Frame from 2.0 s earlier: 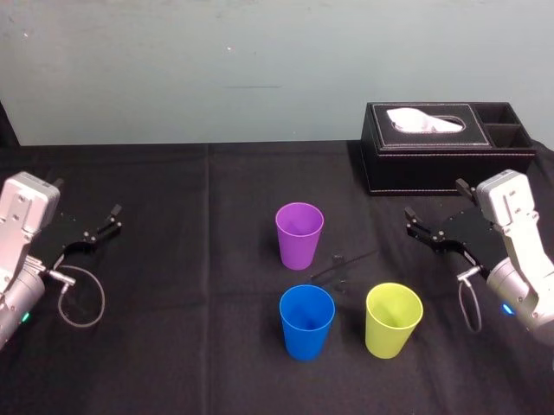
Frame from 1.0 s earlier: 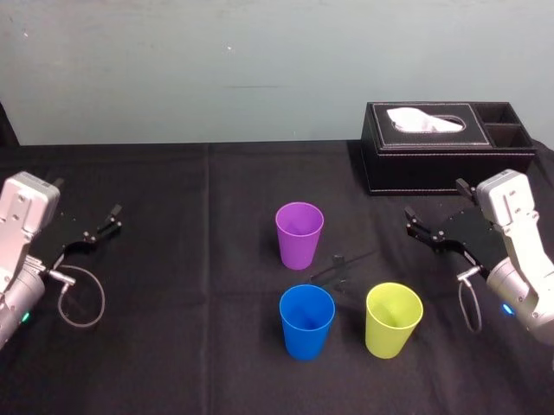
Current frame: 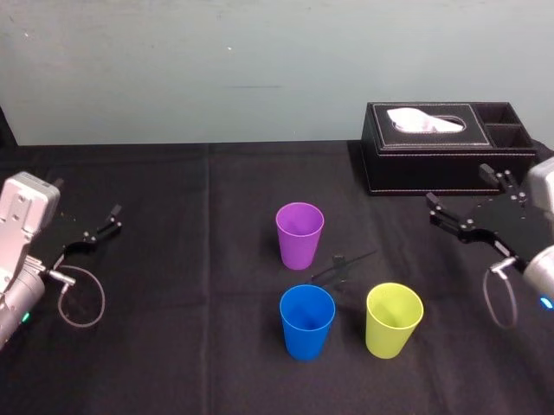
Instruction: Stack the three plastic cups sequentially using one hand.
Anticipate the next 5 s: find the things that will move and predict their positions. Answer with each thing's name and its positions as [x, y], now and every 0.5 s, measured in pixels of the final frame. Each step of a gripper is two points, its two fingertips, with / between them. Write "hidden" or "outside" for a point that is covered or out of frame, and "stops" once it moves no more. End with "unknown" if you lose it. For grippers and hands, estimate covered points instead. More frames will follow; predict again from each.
robot's right gripper: [429, 191]/[478, 166] [448, 210]/[492, 180] [448, 264]/[484, 226] [444, 311]/[474, 267] [431, 340]/[457, 291] [419, 347]/[444, 300] [410, 350]/[435, 304] [401, 347]/[426, 302] [387, 340]/[411, 296] [374, 334]/[400, 291] [374, 330]/[398, 291]

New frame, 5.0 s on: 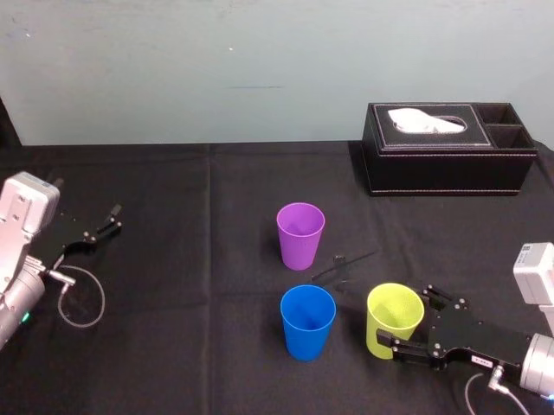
lime green plastic cup: [392, 318] [393, 318] [396, 311] [403, 259] [382, 210] [344, 194] [319, 191] [309, 189] [304, 190] [303, 192] [303, 196]
robot's right gripper: [374, 330]/[398, 291] [376, 326]/[396, 295] [379, 318]/[399, 286] [389, 261]/[414, 231] [360, 206]/[387, 178] [316, 199]/[343, 170] [298, 195]/[325, 167] [289, 193]/[316, 166] [284, 193]/[310, 166] [283, 195]/[309, 169] [283, 199]/[310, 173]

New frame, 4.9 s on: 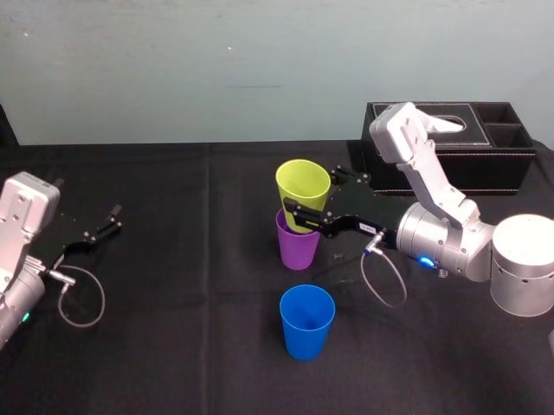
lime green plastic cup: [303, 195] [302, 203] [300, 212] [299, 220] [299, 227] stops
robot's right gripper: [283, 198]/[310, 172] [282, 207]/[309, 181] [281, 210]/[310, 182] [278, 213]/[314, 178] [295, 214]/[331, 179] [336, 255]/[367, 217] [343, 302]/[368, 256] [330, 341]/[352, 291] [322, 349]/[344, 299] [316, 352]/[337, 301] [308, 348]/[329, 298]

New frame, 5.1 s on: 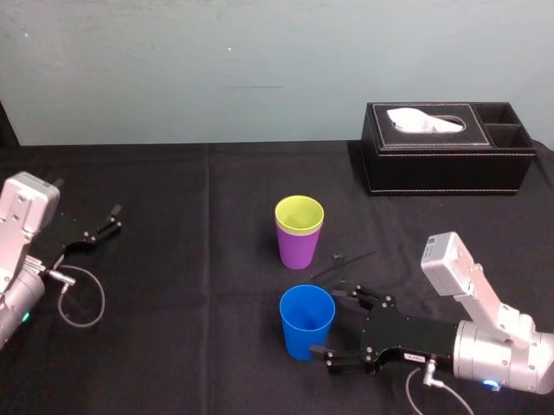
blue plastic cup: [306, 321] [306, 321] [306, 321] [305, 322] [305, 322] [307, 321] [323, 290] [321, 247] [312, 214] [305, 196] [302, 190]
robot's right gripper: [306, 346]/[328, 297] [293, 342]/[315, 293] [285, 344]/[308, 296] [287, 337]/[304, 301] [288, 336]/[304, 301] [290, 334]/[307, 299] [306, 301]/[324, 267] [302, 257]/[322, 224] [291, 222]/[313, 192] [285, 201]/[308, 175] [283, 194]/[306, 169]

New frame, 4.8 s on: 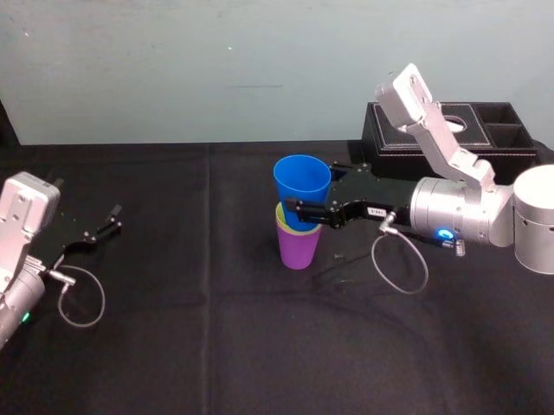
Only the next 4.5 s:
blue plastic cup: [302, 191] [301, 188] [300, 186] [300, 186] [299, 189] [298, 198] [298, 213] [299, 222] stops
robot's right gripper: [282, 197]/[306, 171] [282, 192]/[305, 167] [282, 191]/[304, 167] [281, 191]/[304, 167] [280, 195]/[303, 171] [279, 199]/[301, 175] [276, 204]/[306, 171] [282, 201]/[315, 168] [333, 208]/[369, 180] [367, 220]/[403, 197]

